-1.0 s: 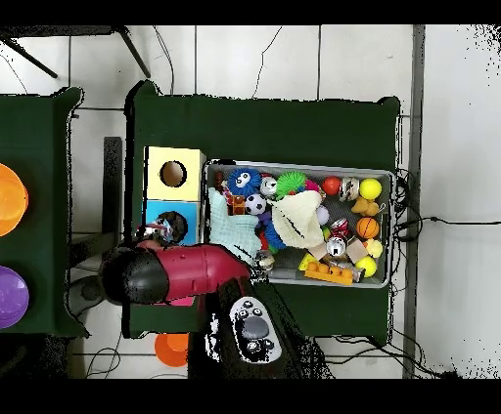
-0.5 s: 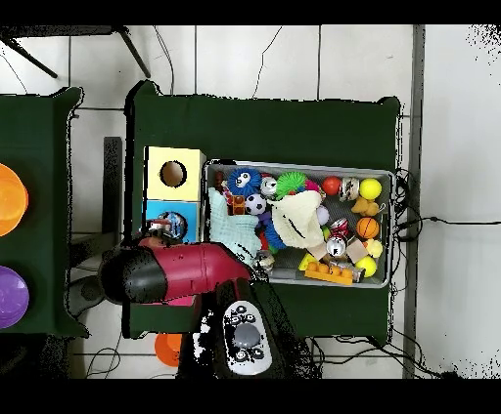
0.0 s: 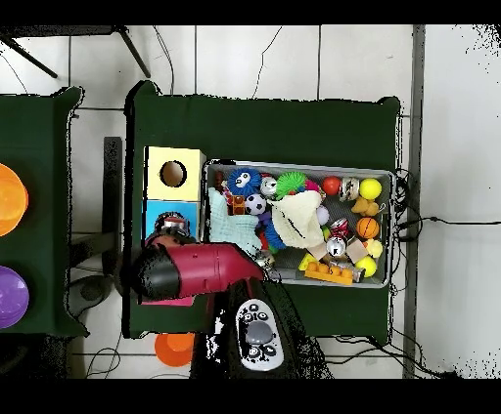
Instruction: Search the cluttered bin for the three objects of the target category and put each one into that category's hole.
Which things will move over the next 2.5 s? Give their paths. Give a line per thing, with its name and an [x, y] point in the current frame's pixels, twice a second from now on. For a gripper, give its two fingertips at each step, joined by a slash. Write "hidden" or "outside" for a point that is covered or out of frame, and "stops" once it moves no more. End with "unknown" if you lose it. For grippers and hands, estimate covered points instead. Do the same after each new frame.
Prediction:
gripper: [176, 229]/[176, 229] [183, 228]/[183, 228] [201, 203]/[201, 203] [216, 187]/[216, 187] [212, 189]/[212, 189] [207, 188]/[207, 188]

